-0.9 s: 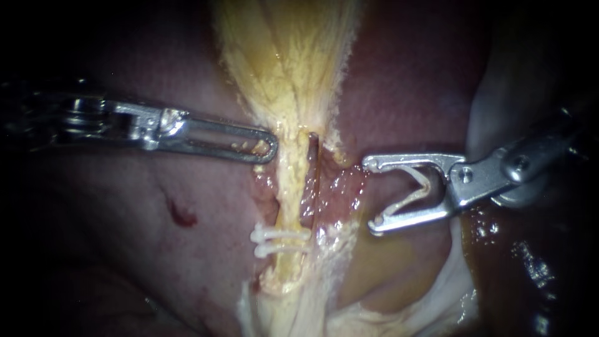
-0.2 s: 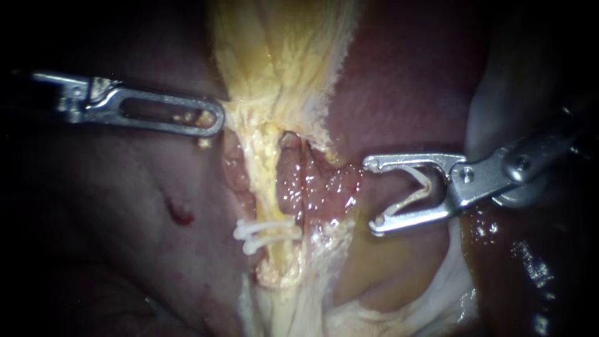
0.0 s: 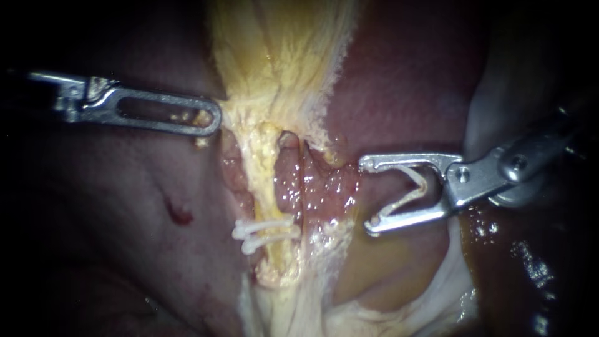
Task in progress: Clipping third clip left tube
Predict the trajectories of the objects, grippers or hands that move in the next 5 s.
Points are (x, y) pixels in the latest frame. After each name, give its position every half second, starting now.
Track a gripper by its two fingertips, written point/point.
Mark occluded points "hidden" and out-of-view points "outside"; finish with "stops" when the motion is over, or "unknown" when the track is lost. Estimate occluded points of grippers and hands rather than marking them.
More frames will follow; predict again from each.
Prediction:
white surgical clip: (397, 193) (342, 200) (310, 203) (304, 205) (268, 215) (253, 216) (250, 192) (256, 183) (260, 185) (263, 182) (266, 181)
pale yellow cystic duct: (267, 198) (268, 199) (269, 199) (267, 199) (262, 200) (259, 200) (266, 194) (273, 193) (277, 194) (280, 194) (282, 194)
right gripper: (360, 163)/(366, 229) (309, 174)/(312, 234) (279, 180)/(280, 234) (274, 185)/(276, 236) (240, 198)/(241, 249) (220, 202)/(229, 250) (217, 175)/(223, 217) (222, 165)/(226, 207) (226, 168)/(229, 210) (229, 167)/(231, 202) (231, 170)/(233, 194)

